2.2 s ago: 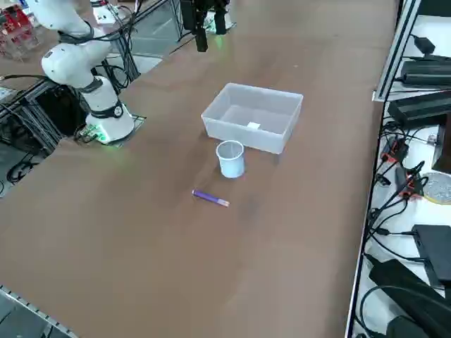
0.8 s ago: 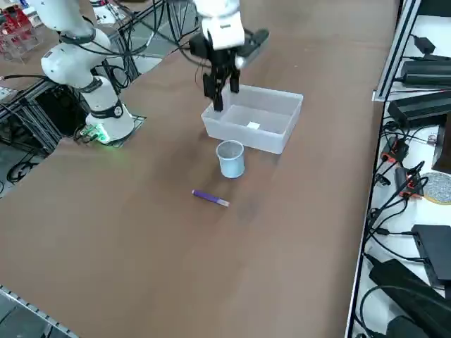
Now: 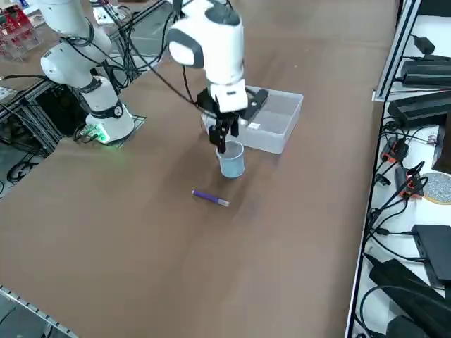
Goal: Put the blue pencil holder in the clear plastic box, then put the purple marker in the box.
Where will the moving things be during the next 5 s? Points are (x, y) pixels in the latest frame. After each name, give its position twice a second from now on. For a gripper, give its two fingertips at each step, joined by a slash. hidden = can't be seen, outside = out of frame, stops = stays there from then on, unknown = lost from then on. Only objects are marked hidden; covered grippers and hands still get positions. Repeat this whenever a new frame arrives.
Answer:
light blue pencil holder: (230, 159) (230, 159) (231, 159) (231, 158) (237, 134) (243, 109) (248, 102) (254, 96) (258, 94) (260, 99) (259, 102)
gripper: (222, 151)/(234, 135) (220, 165)/(232, 150) (219, 168)/(229, 155) (223, 165)/(226, 161) (228, 151)/(228, 151) (234, 113)/(234, 112) (248, 93)/(248, 92) (253, 87)/(253, 86) (253, 98)/(253, 97) (256, 100)/(256, 100) (255, 105)/(255, 104)

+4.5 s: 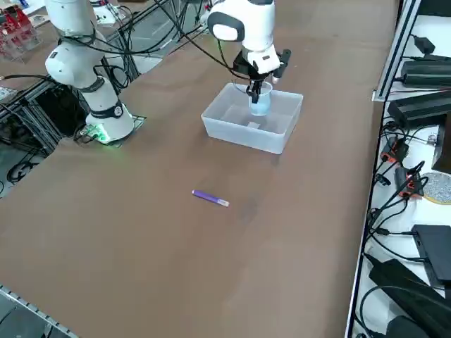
gripper: (256, 100)/(256, 100) (255, 105)/(255, 104) (255, 107)/(255, 107) (255, 110)/(256, 109) (256, 110)/(256, 109) (256, 111)/(259, 107) (254, 111)/(262, 95) (243, 105)/(253, 89) (225, 139)/(240, 121) (207, 181)/(224, 160) (201, 207)/(216, 186)

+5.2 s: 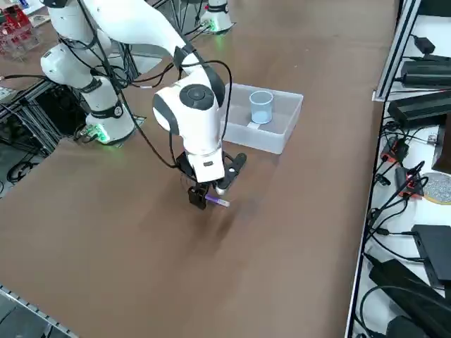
purple marker: (211, 198) (211, 198) (211, 198) (211, 198) (211, 198) (211, 199) (214, 183) (219, 161) (227, 134) (249, 91) (251, 99)
gripper: (202, 207)/(216, 188) (206, 205)/(219, 187) (203, 206)/(216, 190) (203, 208)/(214, 193) (204, 207)/(213, 195) (206, 205)/(212, 197) (207, 203)/(210, 199) (210, 190)/(212, 187) (226, 133)/(228, 130) (250, 95)/(252, 93) (251, 103)/(253, 101)

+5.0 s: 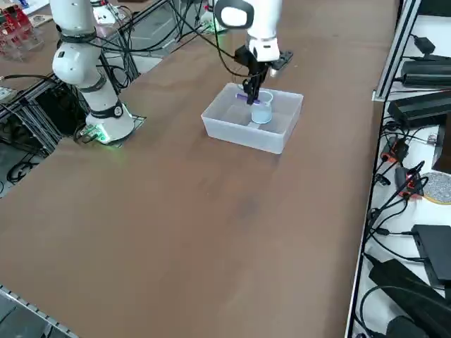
purple marker: (251, 99) (248, 108) (245, 117) (243, 124) hidden hidden hidden hidden hidden hidden hidden
gripper: (251, 103)/(253, 101) (246, 114)/(247, 112) (245, 122)/(247, 120) (243, 126)/(244, 124) (244, 131)/(244, 130) (244, 132)/(247, 128) (246, 118)/(255, 106) (241, 93)/(255, 81) (248, 75)/(262, 62) (229, 54)/(244, 37) (213, 40)/(230, 23)

